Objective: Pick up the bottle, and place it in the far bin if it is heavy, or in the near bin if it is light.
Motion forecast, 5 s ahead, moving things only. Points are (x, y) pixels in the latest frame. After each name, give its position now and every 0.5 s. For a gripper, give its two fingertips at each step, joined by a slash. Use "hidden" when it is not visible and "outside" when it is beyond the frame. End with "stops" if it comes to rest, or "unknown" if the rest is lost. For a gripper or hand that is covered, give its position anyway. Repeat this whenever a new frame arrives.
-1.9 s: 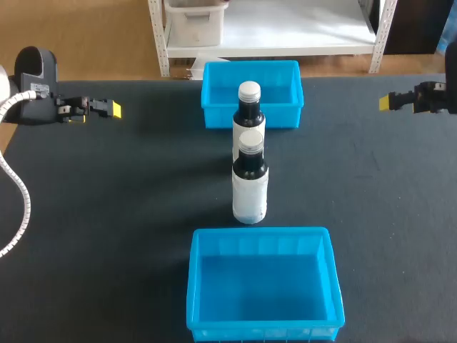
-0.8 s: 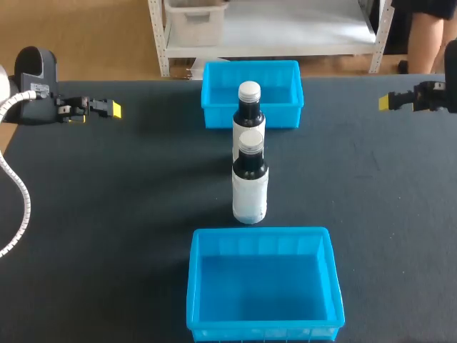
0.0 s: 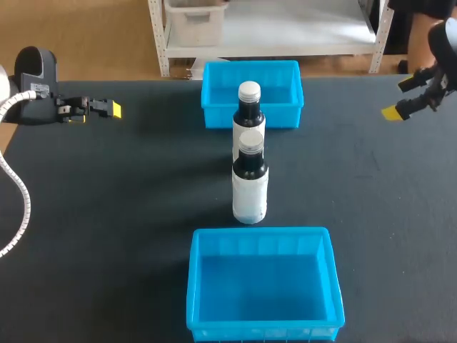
robot's right gripper: (385, 115)/(400, 90) (360, 131)/(353, 96) (316, 158)/(311, 122) (289, 172)/(287, 136) (266, 170)/(262, 137) (255, 171)/(252, 138) (247, 173)/(245, 141) (244, 176)/(243, 144) (242, 175)/(241, 149) (242, 171)/(241, 153) (242, 167)/(242, 152)

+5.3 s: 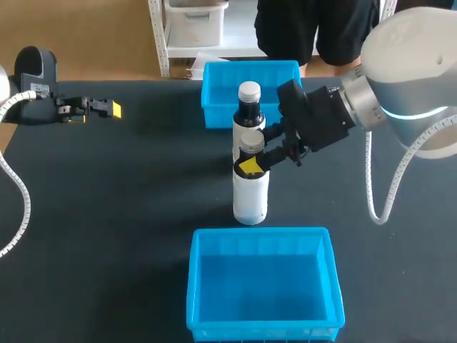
dark bottle with white wrap and cap: (251, 178) (258, 167) (270, 156) (302, 145) (334, 136) (361, 126) (375, 101) (374, 67) (343, 38) (297, 24) (264, 32)
robot's right gripper: (242, 167)/(242, 152) (243, 159)/(243, 143) (259, 144)/(259, 128) (292, 131)/(293, 115) (327, 123)/(330, 107) (354, 112)/(358, 97) (373, 88)/(376, 74) (371, 48)/(374, 34) (337, 17)/(339, 2) (288, 5)/outside (246, 9)/outside

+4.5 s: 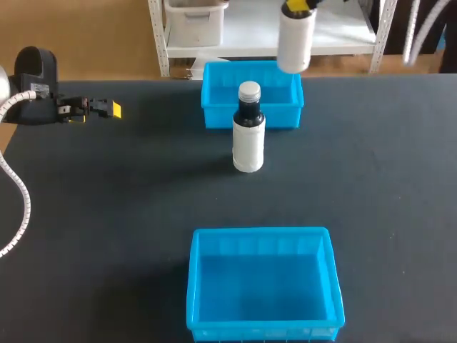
dark bottle with white wrap and cap: (297, 24) (264, 32) (237, 40) (234, 50) (231, 60) (228, 69) (228, 73) stops
robot's right gripper: (288, 5)/outside (246, 9)/outside (226, 23)/(227, 11) (221, 36)/(224, 25) (220, 46)/(223, 35) (219, 53)/(223, 43) (218, 58)/(223, 48) (219, 59)/(224, 50) (219, 65)/(230, 45) (251, 57)/(259, 38) (295, 53)/(295, 38)

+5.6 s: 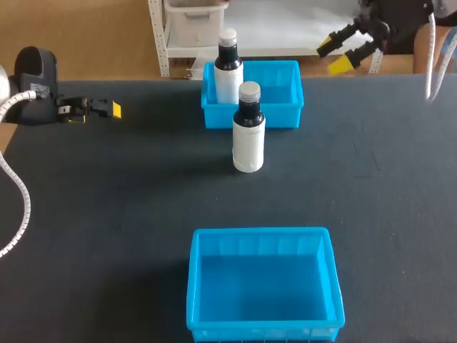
dark bottle with white wrap and cap: (248, 129) (248, 129) (248, 129) (248, 129) (248, 129) (248, 129) (248, 129) (248, 129) (255, 123) (262, 116) (291, 113)
robot's right gripper: (329, 72)/(318, 56) (306, 109)/(294, 91) (276, 119)/(273, 95) (265, 121)/(267, 94) (253, 120)/(254, 94) (242, 122)/(243, 96) (243, 117)/(243, 99) (242, 114)/(242, 102) (242, 114)/(242, 102) (256, 101)/(256, 88) (286, 96)/(287, 83)

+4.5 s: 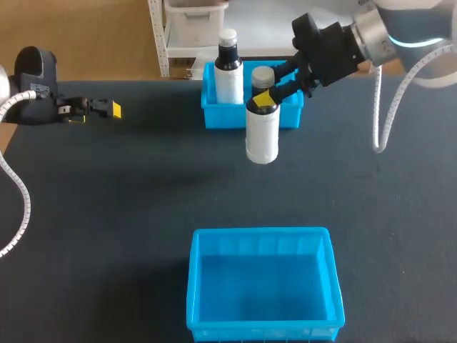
dark bottle with white wrap and cap: (262, 116) (291, 113) (335, 103) (363, 83) (356, 58) (329, 45) (302, 41) (283, 42) (277, 52) (272, 61) (272, 67)
robot's right gripper: (256, 101)/(256, 88) (286, 96)/(287, 83) (330, 89)/(333, 76) (363, 67)/(368, 53) (356, 37)/(361, 23) (323, 19)/(327, 6) (293, 17)/(296, 5) (275, 24)/(276, 13) (268, 35)/(269, 25) (266, 44)/(269, 34) (266, 50)/(269, 40)

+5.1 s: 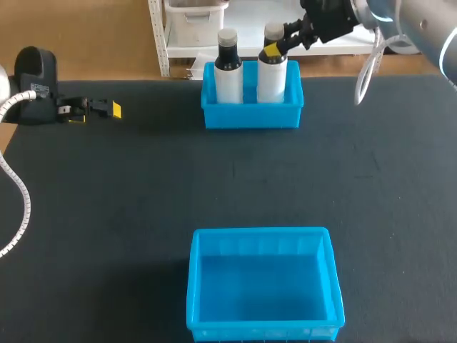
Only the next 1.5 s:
robot's right gripper: (266, 51)/(269, 42) (266, 55)/(269, 45) (267, 59)/(274, 39) (283, 49)/(287, 29)

